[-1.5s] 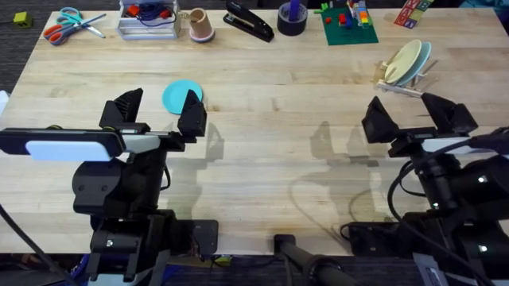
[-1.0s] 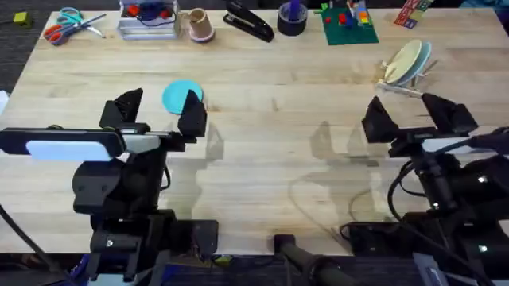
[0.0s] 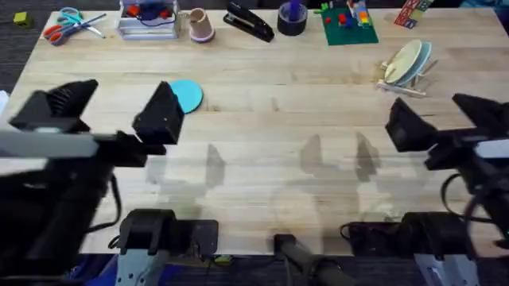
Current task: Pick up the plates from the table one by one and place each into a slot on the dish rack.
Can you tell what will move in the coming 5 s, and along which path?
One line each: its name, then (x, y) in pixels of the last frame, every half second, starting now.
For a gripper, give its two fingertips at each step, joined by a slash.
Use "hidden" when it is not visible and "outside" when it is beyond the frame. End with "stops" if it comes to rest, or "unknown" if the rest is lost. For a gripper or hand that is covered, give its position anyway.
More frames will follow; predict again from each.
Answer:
left gripper: (97, 81)/(164, 81) (119, 81)/(168, 79) (140, 81)/(173, 77) (162, 81)/(177, 75) (150, 80)/(162, 73) (142, 78)/(150, 72) (141, 78)/(149, 75) (149, 80)/(155, 79) (157, 85)/(162, 84) (162, 89)/(166, 89) (165, 92)/(169, 91)
right gripper: (398, 98)/(454, 95) (403, 90)/(440, 90) (408, 82)/(425, 85) (413, 75)/(410, 80) stops

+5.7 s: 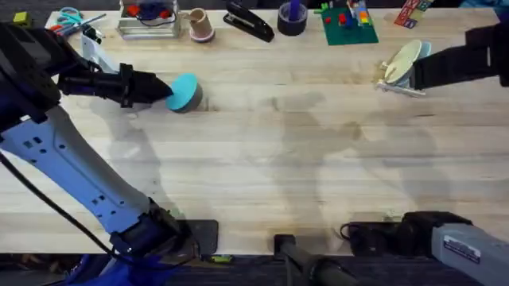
right gripper: (413, 75)/(410, 80) (392, 18)/(381, 33) (329, 30)/(331, 45) (262, 48)/(279, 62) (196, 65)/(228, 79) (185, 69)/(218, 86) (179, 73)/(212, 92) (173, 78)/(204, 98) (171, 77)/(201, 99) (174, 77)/(198, 95) (181, 82)/(193, 91)

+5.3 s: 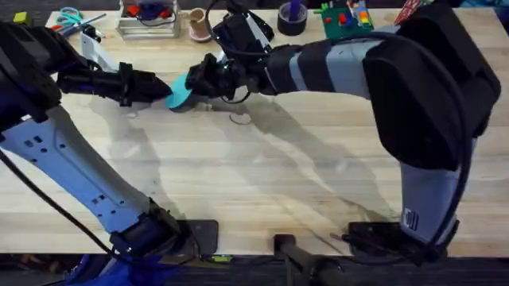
teal plate: (180, 91) (174, 82) (188, 80) (230, 77) (280, 59) (331, 45) (399, 52) (457, 60) (464, 61) (466, 61) (470, 59)
left gripper: (169, 94)/(173, 93) (157, 79)/(161, 77) (140, 50)/(146, 48) (148, 15)/(154, 11) outside (134, 17)/(143, 13) (119, 54)/(130, 48) (151, 66)/(166, 57) stops
right gripper: (186, 85)/(189, 88) (185, 83)/(188, 86) (200, 78)/(203, 81) (240, 71)/(243, 75) (292, 53)/(295, 57) (344, 41)/(347, 45) (412, 46)/(414, 50) (472, 59)/(473, 62) (481, 61)/(483, 64) (483, 61)/(485, 64) (485, 56)/(488, 59)

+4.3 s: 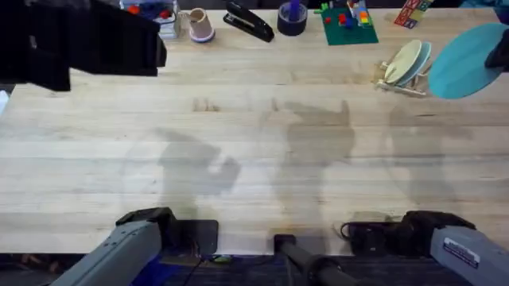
teal plate: (467, 61) (464, 60) (479, 56) (475, 51) (470, 48) (467, 48) (461, 49) (457, 49) (450, 51) (444, 52) (441, 53)
right gripper: (485, 62)/(487, 64) (480, 60)/(482, 63) (493, 50)/(496, 54) (485, 42)/(489, 46) (478, 36)/(482, 40) (476, 36)/(480, 40) (469, 37)/(473, 41) (464, 36)/(468, 40) (457, 38)/(461, 42) (452, 40)/(456, 44) (450, 41)/(454, 45)

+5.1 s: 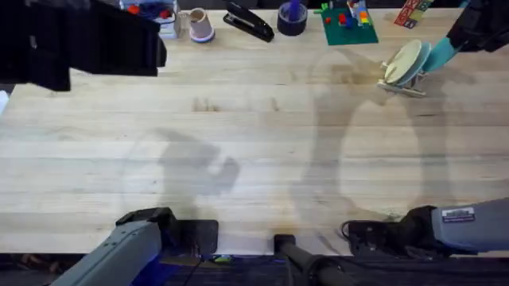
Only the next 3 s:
teal plate: (441, 53) (433, 58) (429, 62) (427, 63) stops
right gripper: (449, 41)/(453, 45) (441, 47)/(445, 50) (436, 50)/(440, 54) (435, 51)/(439, 55) (433, 51)/(442, 58) (434, 43)/(452, 54) (440, 25)/(467, 37)

